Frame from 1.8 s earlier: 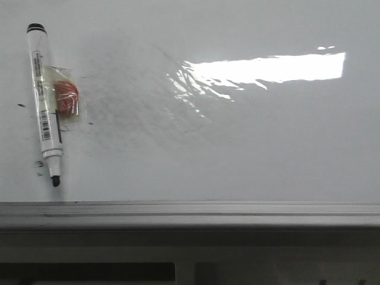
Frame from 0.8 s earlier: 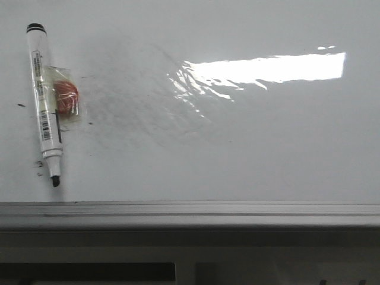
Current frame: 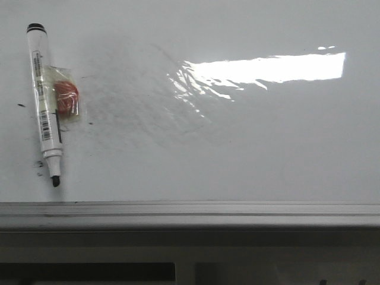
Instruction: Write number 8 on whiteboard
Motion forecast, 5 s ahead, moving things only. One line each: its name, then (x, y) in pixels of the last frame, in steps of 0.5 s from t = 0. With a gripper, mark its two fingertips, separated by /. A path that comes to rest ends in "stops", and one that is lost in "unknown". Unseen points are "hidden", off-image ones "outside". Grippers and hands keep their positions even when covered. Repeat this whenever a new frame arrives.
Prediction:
white marker with taped red magnet: (48, 102) (48, 102) (48, 102) (48, 102) (48, 102) (55, 101) (63, 100) (100, 115) (121, 124) (122, 129) (137, 92)
left gripper: outside outside outside outside (27, 81)/(15, 86) (61, 118)/(43, 118) (72, 135)/(56, 132) (95, 165)/(78, 146) (109, 183)/(92, 154) (111, 189)/(95, 150) (113, 198)/(99, 144)
right gripper: outside outside outside outside outside outside outside outside (152, 99)/(175, 89) (112, 103)/(138, 93) (115, 105)/(137, 98)

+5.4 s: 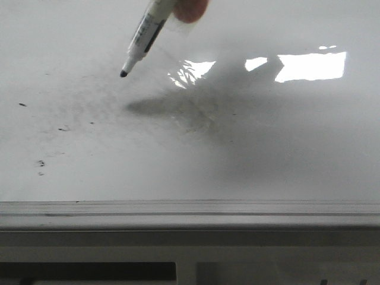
white marker with taped red magnet: (165, 2) (174, 2) (184, 1) (180, 0) (130, 21) (107, 51) (100, 52) (80, 70) (58, 94) (51, 104) (53, 104)
left gripper: outside outside outside outside outside (103, 117)/(77, 89) (100, 121)/(74, 101) (86, 129)/(50, 100) (72, 142)/(19, 92) (57, 121)/(14, 94) (45, 86)/(24, 101)
right gripper: outside outside outside outside outside (137, 13)/(103, 6) (146, 16)/(93, 6) (157, 22)/(83, 10) (161, 25)/(86, 16) outside outside

